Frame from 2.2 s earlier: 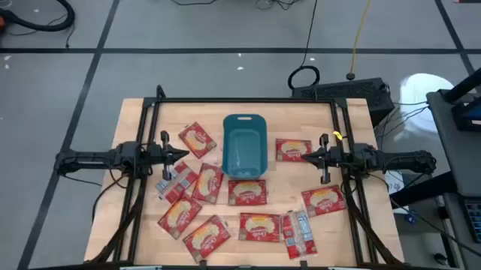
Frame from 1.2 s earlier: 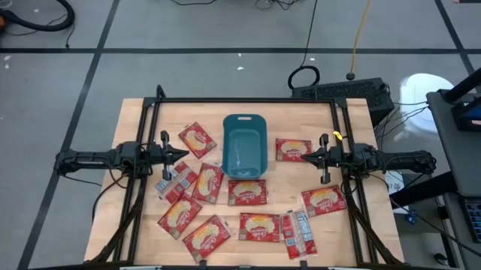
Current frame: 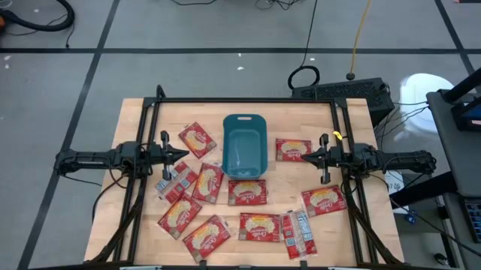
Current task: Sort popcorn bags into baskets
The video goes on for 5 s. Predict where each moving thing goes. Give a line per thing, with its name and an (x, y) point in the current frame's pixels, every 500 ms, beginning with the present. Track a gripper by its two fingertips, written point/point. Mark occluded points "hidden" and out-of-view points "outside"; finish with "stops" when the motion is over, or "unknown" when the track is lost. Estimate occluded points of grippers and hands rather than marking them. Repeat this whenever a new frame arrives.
robot's left gripper: (190, 153)/(190, 154) (190, 153)/(190, 154) (190, 153)/(190, 154) (190, 153)/(190, 154) (189, 151)/(189, 152) (186, 147)/(186, 147) (170, 133)/(170, 133) (176, 124)/(176, 124) (201, 133)/(201, 133) (215, 139)/(216, 139) (218, 140)/(218, 141)
robot's right gripper: (299, 160)/(299, 160) (299, 160)/(299, 160) (299, 160)/(299, 160) (299, 160)/(299, 160) (299, 160)/(299, 160) (300, 160)/(300, 160) (300, 159)/(300, 159) (300, 159)/(300, 159) (300, 159)/(300, 159) (302, 156)/(302, 156) (309, 140)/(309, 140)

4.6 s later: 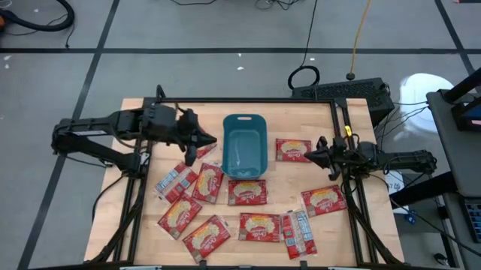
robot's left gripper: (217, 140)/(217, 141) (216, 142)/(216, 143) (198, 152)/(198, 153) (188, 184)/(191, 186) (189, 191)/(196, 196) (192, 190)/(198, 197) (196, 192)/(201, 200) (200, 194)/(200, 194) (195, 184)/(195, 184) (193, 177)/(193, 177) (191, 166)/(197, 176)
robot's right gripper: (304, 157)/(304, 157) (307, 136)/(307, 136) (281, 139)/(281, 139) (269, 143)/(269, 143) (269, 144)/(269, 144) (272, 145)/(272, 145) (272, 145)/(272, 145) (271, 144)/(271, 144) (266, 141)/(266, 141) (245, 153)/(246, 151) (245, 155)/(246, 152)

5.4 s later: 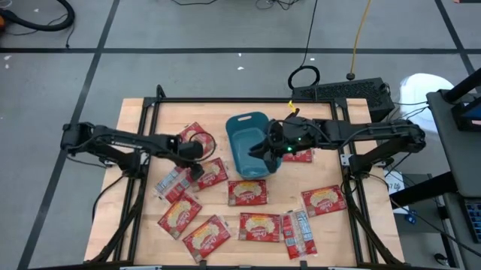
red popcorn bag: (209, 174) (209, 174) (209, 175) (210, 175) (211, 163) (212, 151) (213, 142) (215, 140) (223, 138) (233, 150) (234, 154)
robot's left gripper: (194, 162)/(201, 171) (192, 163)/(200, 171) (196, 165)/(204, 173) (201, 173)/(202, 174) (198, 168)/(199, 169) (202, 151)/(203, 152) (207, 143)/(207, 144) (207, 142)/(207, 143) (218, 141)/(218, 142) (226, 153)/(226, 154) (225, 155)/(225, 157)
robot's right gripper: (249, 155)/(250, 152) (253, 152)/(254, 148) (252, 152)/(254, 149) (253, 152)/(254, 149) (265, 143)/(268, 141) (284, 152)/(285, 152) (275, 166)/(275, 166) (276, 167)/(276, 167) (265, 137)/(265, 137) (243, 121)/(247, 120) (238, 140)/(244, 136)

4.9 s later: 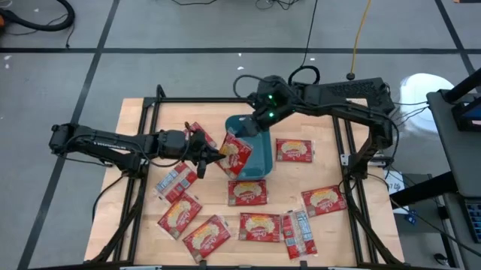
red popcorn bag: (234, 154) (234, 152) (234, 153) (234, 154) (234, 152) (234, 146) (236, 137) (231, 113) (230, 103) (241, 101) (239, 101)
robot's left gripper: (225, 155)/(226, 156) (225, 154)/(225, 155) (225, 155)/(225, 156) (224, 156)/(224, 157) (225, 155)/(225, 156) (224, 145)/(226, 150) (210, 122)/(218, 130) (195, 103)/(202, 108) (213, 102)/(217, 108) (212, 107)/(216, 110) (208, 111)/(210, 114)
robot's right gripper: (236, 138)/(242, 135) (239, 141)/(245, 133) (240, 152)/(245, 146) (237, 150)/(240, 146) (240, 148)/(242, 144) (239, 143)/(240, 142) (241, 129)/(242, 129) (240, 106)/(240, 106) (239, 98)/(239, 99) (249, 97)/(249, 97) (246, 95)/(247, 95)

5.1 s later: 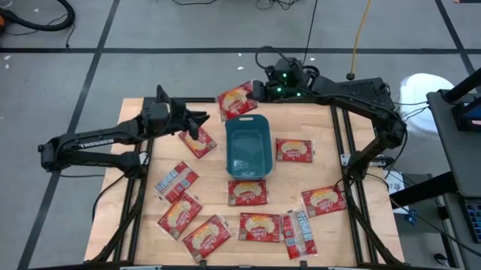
teal plastic basket: (249, 146) (249, 146) (249, 146) (249, 146) (249, 146) (251, 144) (253, 142) (255, 141) (257, 141) stops
red popcorn bag: (238, 101) (246, 110) (255, 120) (261, 126) (264, 126) (265, 127) (267, 128) (271, 130) (274, 132) stops
robot's left gripper: (207, 114)/(210, 117) (209, 121)/(212, 125) (210, 122)/(212, 125) (210, 122)/(212, 125) (217, 123)/(220, 126) (222, 125)/(225, 129) (229, 129)/(232, 133) (227, 132)/(230, 135) (229, 135)/(231, 139) (229, 156)/(231, 159) (236, 168)/(237, 172)
robot's right gripper: (247, 97)/(247, 97) (256, 114)/(257, 114) (268, 118)/(268, 118) (266, 123)/(267, 123) (266, 123)/(267, 123) (269, 121)/(269, 121) (270, 122)/(271, 122) (270, 124)/(271, 124) (273, 125)/(274, 125) stops

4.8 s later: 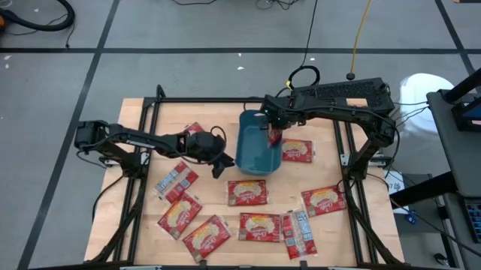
robot's left gripper: (234, 162)/(235, 166) (237, 173)/(237, 178) (237, 165)/(239, 170) (242, 173)/(243, 178) (242, 174)/(243, 179) (241, 178)/(243, 182) (237, 178)/(238, 182) (227, 173)/(229, 176) (220, 165)/(224, 167) stops
robot's right gripper: (276, 125)/(277, 124) (278, 125)/(278, 124) (278, 125)/(279, 125) (279, 125)/(280, 124) (279, 123)/(281, 123) (278, 121)/(284, 120) (283, 113)/(291, 111) (290, 112)/(298, 110) (299, 130)/(307, 127) (295, 150)/(299, 149) (289, 146)/(290, 146)

